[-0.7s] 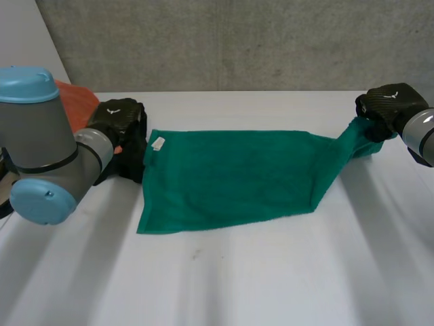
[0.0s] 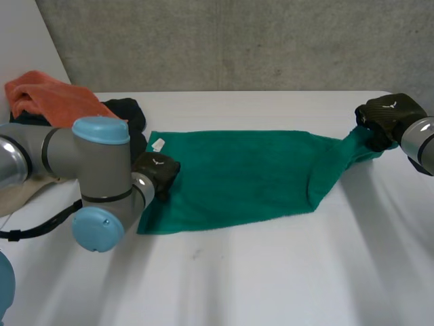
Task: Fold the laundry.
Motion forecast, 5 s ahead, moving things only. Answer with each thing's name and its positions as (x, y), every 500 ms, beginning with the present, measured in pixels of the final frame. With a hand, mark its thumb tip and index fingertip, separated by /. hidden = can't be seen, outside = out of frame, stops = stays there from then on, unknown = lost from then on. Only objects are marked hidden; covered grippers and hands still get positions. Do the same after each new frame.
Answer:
green towel: (248, 176) (251, 176) (254, 175) (258, 174) (263, 170) (269, 167) (269, 166) (270, 165) (259, 31) (243, 136) (252, 200)
left robot hand: (164, 198)/(171, 185) (154, 172)/(163, 151) (145, 146)/(156, 118) (138, 142)/(149, 112) (134, 172)/(145, 147) (131, 202)/(140, 181) (137, 178)/(145, 162) (142, 154)/(151, 143) outside (121, 158)/(128, 146) (97, 249)/(114, 234)
right robot hand: (372, 147)/(364, 130) (370, 146)/(359, 117) (368, 146)/(353, 104) (367, 140)/(351, 96) (366, 124)/(353, 95) (366, 108)/(356, 94) (373, 110)/(363, 96) (380, 112)/(371, 99) outside (385, 149)/(377, 137) (426, 222)/(410, 212)

